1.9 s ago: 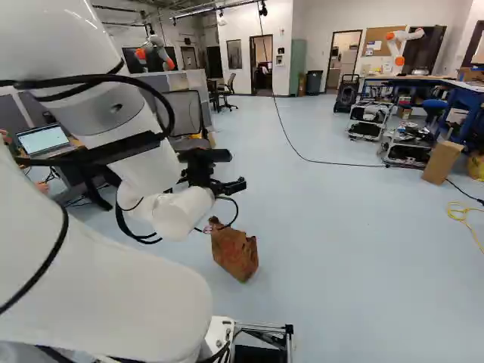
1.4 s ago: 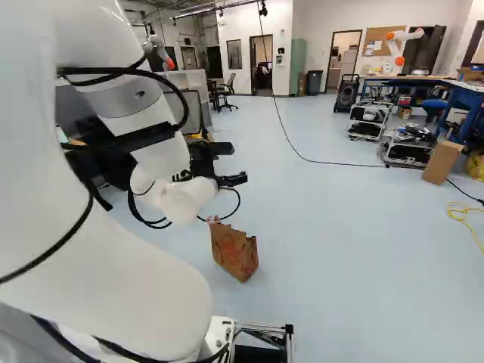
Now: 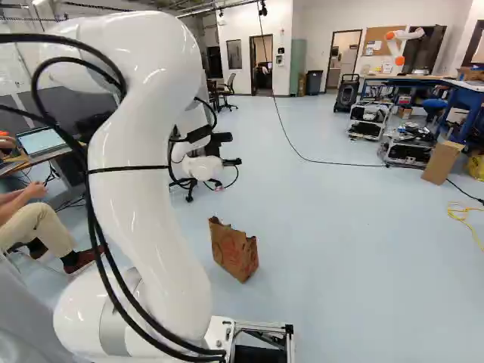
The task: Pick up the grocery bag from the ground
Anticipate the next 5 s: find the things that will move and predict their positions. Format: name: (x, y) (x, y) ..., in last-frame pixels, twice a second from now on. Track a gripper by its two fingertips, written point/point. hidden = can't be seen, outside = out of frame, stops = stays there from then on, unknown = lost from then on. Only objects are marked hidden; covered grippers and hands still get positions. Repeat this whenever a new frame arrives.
black two-finger gripper: (196, 160)/(240, 161) (200, 174)/(240, 172) (204, 189)/(242, 186) (210, 205)/(243, 200) (215, 220)/(244, 212) (218, 235)/(244, 223) (219, 241)/(244, 228) (223, 241)/(242, 230) (229, 238)/(235, 235) (230, 235)/(235, 233) (231, 232)/(235, 230)

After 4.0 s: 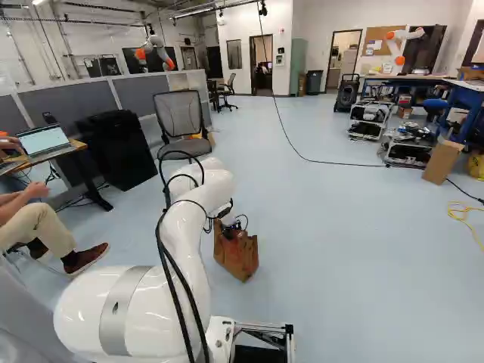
brown paper grocery bag: (236, 251) (237, 248) (237, 245) (237, 240) (236, 232) (235, 225) (234, 216) (233, 209) (232, 203) (232, 199) (233, 198)
black laptop: hidden hidden hidden hidden hidden hidden hidden (452, 224) (392, 160) (368, 135) (365, 164)
black two-finger gripper: (229, 238)/(235, 235) (230, 235)/(235, 233) (231, 232)/(235, 230) (231, 227)/(234, 225) (230, 218)/(233, 217) (228, 210)/(232, 209) (227, 202)/(231, 200) (226, 193)/(230, 191) (225, 186)/(229, 184) (225, 182)/(228, 180) (224, 180)/(228, 178)

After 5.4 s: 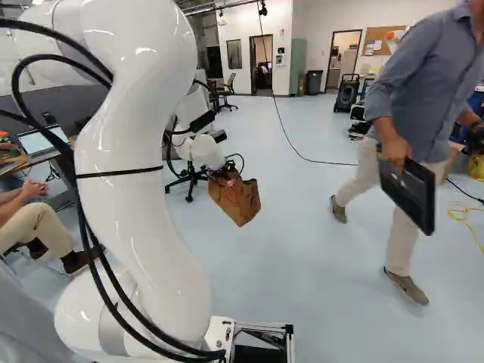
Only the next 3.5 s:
brown paper grocery bag: (234, 197) (234, 193) (233, 189) (229, 186) (226, 185) stops
black two-finger gripper: (224, 177)/(228, 175) (222, 172)/(226, 170) (219, 169)/(223, 168) (216, 171)/(220, 170) (212, 176)/(216, 176) stops

